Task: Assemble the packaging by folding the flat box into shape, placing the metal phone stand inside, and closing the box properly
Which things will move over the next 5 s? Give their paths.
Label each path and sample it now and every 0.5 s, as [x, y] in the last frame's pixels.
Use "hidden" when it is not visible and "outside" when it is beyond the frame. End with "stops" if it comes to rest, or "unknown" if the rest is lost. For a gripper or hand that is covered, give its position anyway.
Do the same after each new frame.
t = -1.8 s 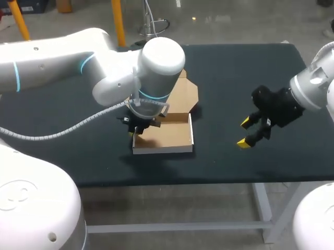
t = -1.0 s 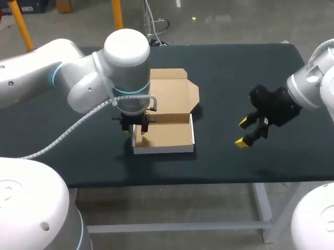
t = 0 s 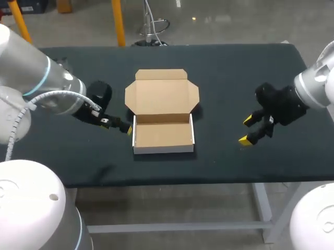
robot's left gripper: [117, 127] [101, 127] [87, 123] [80, 120] [78, 116] [77, 113] [78, 110] [78, 110] [78, 109] [79, 110] [86, 108]
robot's right gripper: [247, 131] [253, 133] [264, 130] [279, 126] [287, 118] [290, 113] stops

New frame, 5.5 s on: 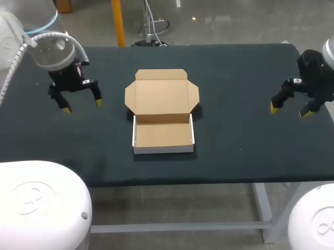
robot's left gripper: [83, 105] [79, 106] [74, 106] [71, 104] [70, 103] [70, 102] [70, 102] [70, 102] [63, 98] [63, 95] [63, 87]

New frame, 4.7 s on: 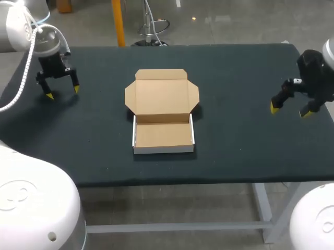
robot's left gripper: [63, 92] [64, 86] [65, 79] [63, 76] [62, 75] [61, 74] [60, 73] [60, 71] [61, 70] stops

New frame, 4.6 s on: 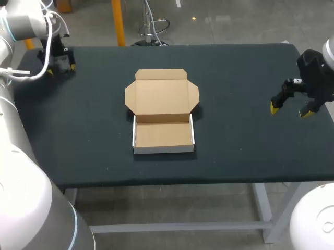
metal phone stand: [62, 67] [62, 67] [61, 67] [60, 65] [60, 63] [61, 63] [63, 66] [68, 70] [78, 76] [89, 81] [99, 87]
robot's left gripper: [61, 68] [61, 67] [60, 67] [59, 68] [59, 64] [62, 65] [61, 66] [66, 70] [78, 76] [89, 80] [99, 84]
robot's right gripper: [290, 111] [290, 111] [290, 111] [290, 111] [280, 103] [276, 111] [278, 111] [267, 110] [259, 117] [251, 125] [247, 125]

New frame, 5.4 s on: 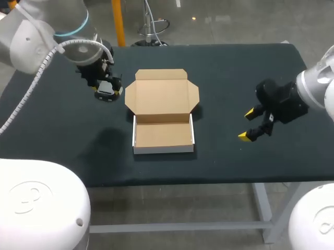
metal phone stand: [106, 91] [120, 100] [135, 110] [151, 121] [156, 130] [159, 135] [161, 135] [163, 135] stops
robot's left gripper: [106, 88] [120, 97] [136, 106] [151, 118] [157, 129] [161, 132] [162, 132] [163, 132] [164, 130] [165, 131] [167, 137]

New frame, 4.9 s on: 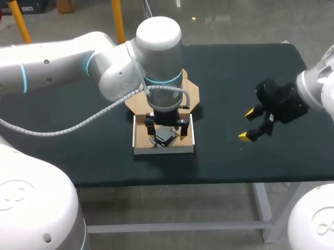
cardboard box: [162, 111] [162, 111] [163, 115] [163, 120] [163, 123] stops
metal phone stand: [164, 135] [164, 135] [164, 139] [164, 144] [164, 147] stops
robot's left gripper: [167, 135] [166, 141] [167, 149] [168, 157] [169, 158] [167, 144] [152, 129] [141, 115] [131, 107] [130, 107] [129, 103]

